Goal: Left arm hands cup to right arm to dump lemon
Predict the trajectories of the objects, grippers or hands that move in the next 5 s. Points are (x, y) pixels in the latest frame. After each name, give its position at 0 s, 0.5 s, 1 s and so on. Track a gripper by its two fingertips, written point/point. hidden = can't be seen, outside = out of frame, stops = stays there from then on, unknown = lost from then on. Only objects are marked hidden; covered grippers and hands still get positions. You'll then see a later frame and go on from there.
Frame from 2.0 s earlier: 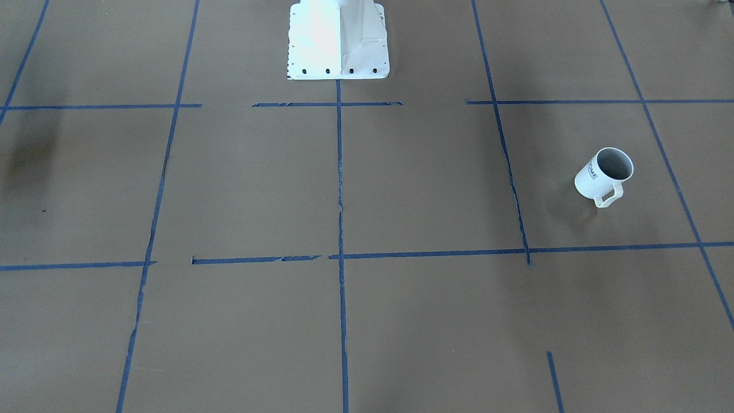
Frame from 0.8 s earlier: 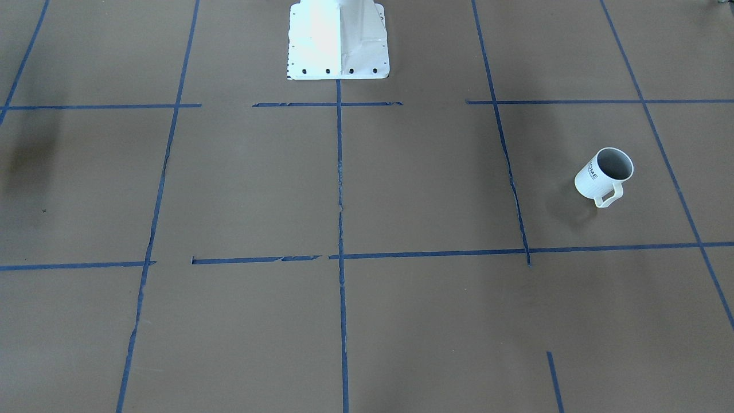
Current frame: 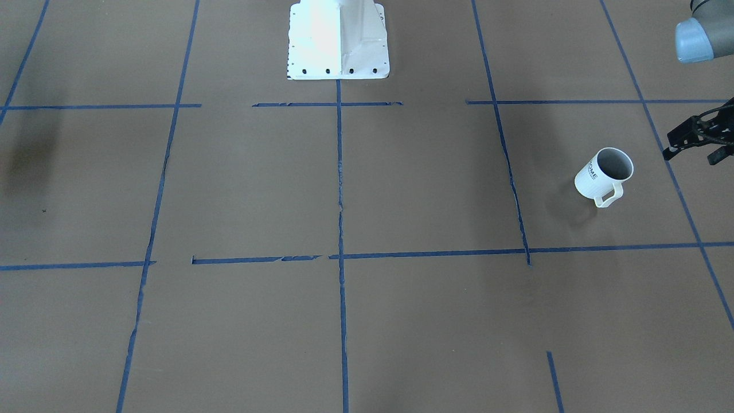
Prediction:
white mug: (603, 177) (603, 177) (602, 177) (600, 176) (597, 176) (584, 179) (544, 186) (488, 189) (441, 190) (411, 187) (381, 174)
yellow-green lemon: hidden hidden hidden hidden hidden hidden hidden hidden (440, 193) (409, 190) (378, 177)
robot's left gripper: (708, 162)/(667, 157) (664, 177)/(626, 176) (654, 178)/(620, 176) (629, 176)/(613, 174) (618, 173)/(616, 172) (608, 174)/(606, 174) (567, 183)/(564, 183) (507, 186)/(505, 186) (461, 183)/(459, 184) (431, 181)/(429, 182) (398, 169)/(396, 170)
robot's right gripper: outside outside outside outside outside outside outside (100, 194)/(62, 235) (212, 182)/(182, 222) (312, 149)/(283, 183) (342, 132)/(309, 161)

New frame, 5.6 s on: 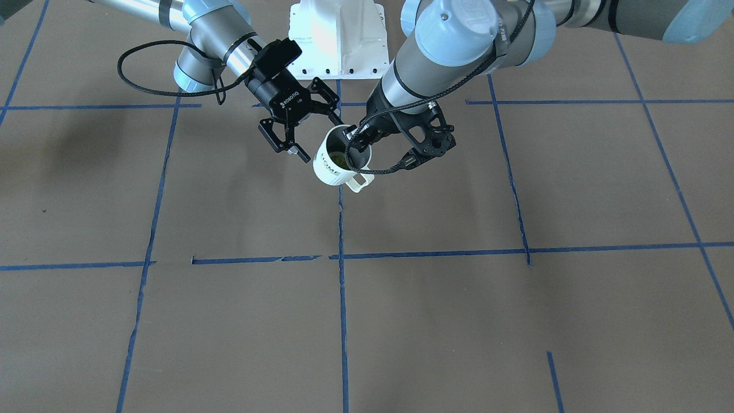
white mug: (342, 157) (338, 154) (335, 150) (333, 145) (331, 141) (331, 137) (326, 135) (264, 160) (203, 185) (142, 210) hidden
yellow-green lemon: (339, 161) (336, 157) (333, 152) (330, 148) (329, 145) (329, 142) (325, 141) (267, 166) (209, 191) (151, 216) hidden
robot's left gripper: (362, 147)/(360, 148) (353, 140)/(351, 141) (353, 140)/(351, 141) (353, 137)/(351, 138) (349, 129)/(347, 130) (348, 124)/(346, 124) (379, 118)/(351, 125) (454, 140)/(414, 148) (561, 179)/(518, 175) (666, 188)/(620, 179) (680, 177)/(635, 175)
robot's right gripper: (343, 131)/(311, 160) (343, 131)/(310, 160) (343, 131)/(310, 160) (343, 131)/(310, 160) (343, 132)/(310, 160) (345, 132)/(315, 159) (345, 132)/(315, 159) (339, 139)/(309, 165) (292, 173)/(255, 196) (181, 215)/(131, 232) (68, 187)/(12, 198)

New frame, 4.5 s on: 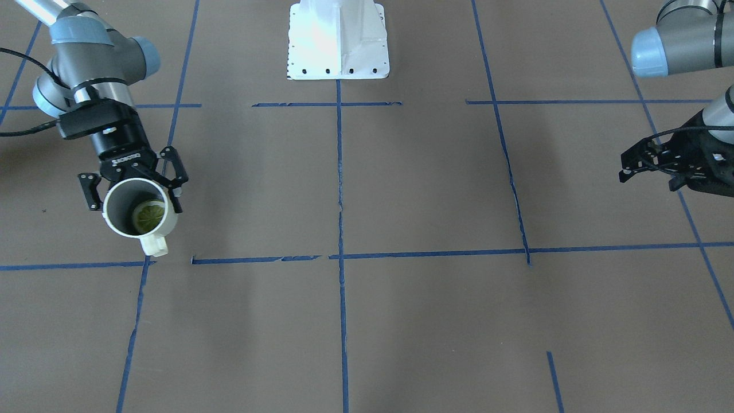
robot's left gripper: (668, 187)/(621, 179) (680, 177)/(635, 175) stops
robot's right gripper: (177, 215)/(127, 232) (65, 186)/(9, 197) outside outside outside outside outside outside outside outside outside

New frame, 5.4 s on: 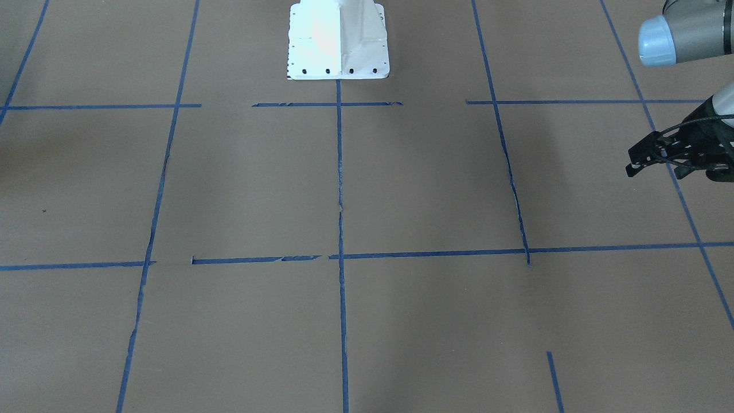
white mug: hidden hidden hidden hidden hidden hidden hidden hidden hidden (103, 259) (243, 242)
robot's left gripper: (674, 176)/(629, 173) (674, 176)/(629, 173) (674, 176)/(629, 173) (674, 175)/(629, 173) (674, 175)/(629, 173) (674, 176)/(629, 174) (672, 176)/(627, 174) (669, 177)/(624, 174) (652, 178)/(607, 174) (607, 181)/(562, 181) (555, 186)/(510, 190)
robot's right gripper: outside outside outside outside outside outside outside outside (4, 243)/outside (137, 262)/(88, 284) (279, 253)/(235, 268)

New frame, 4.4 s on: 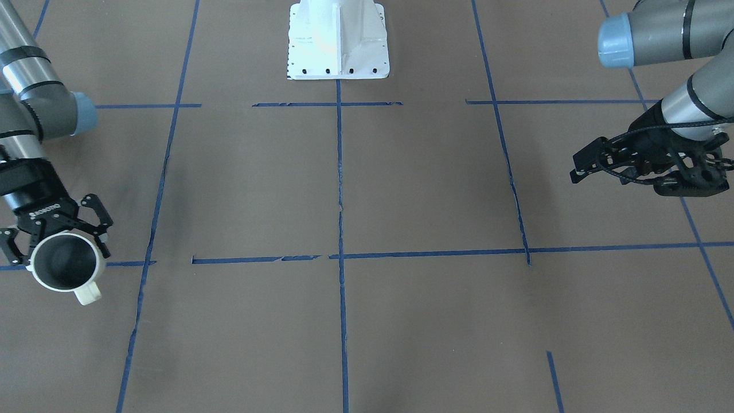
white mug: (68, 263) (208, 246) (314, 229) (342, 207) (363, 192) (369, 189) (372, 188) (373, 188) (371, 187) (369, 187) (370, 196)
robot's left gripper: (620, 180)/(575, 179) (566, 184)/(521, 186) (516, 185)/(471, 192) (470, 171)/(425, 179) (445, 175)/(401, 184) (429, 181)/(392, 187) (416, 180)/(388, 185) (411, 178)/(385, 182) (398, 179)/(392, 180) (394, 179)/(392, 180) (391, 185)/(389, 185)
robot's right gripper: (102, 259)/(50, 282) (249, 259)/(204, 276) (339, 230)/(296, 242) (366, 206)/(326, 217) (380, 195)/(341, 206) (385, 193)/(346, 203) stops

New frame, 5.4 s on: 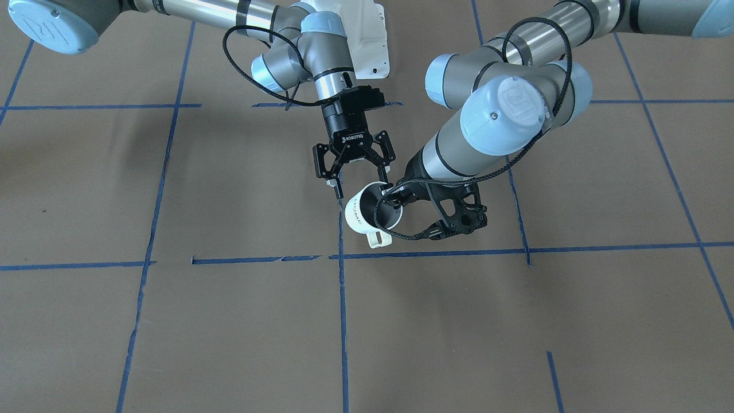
white mug: (374, 211) (426, 246) (496, 222) (568, 189) (619, 169) (627, 173) (625, 175) (619, 177) (612, 178) stops
robot's left gripper: (397, 203)/(395, 203) (446, 236)/(444, 237) (555, 239)/(553, 239) (615, 187)/(614, 187) (650, 155)/(649, 155) (655, 161)/(654, 161) (650, 170)/(648, 170) (638, 171)/(636, 171) (645, 168)/(622, 167) (717, 157)/(674, 151) outside
robot's right gripper: (384, 188)/(342, 199) (384, 185)/(342, 197) (384, 190)/(341, 207) (329, 242)/(284, 262) (230, 270)/(181, 288) (132, 280)/(77, 297) (62, 275)/(1, 296) (43, 268)/outside (13, 258)/outside outside outside

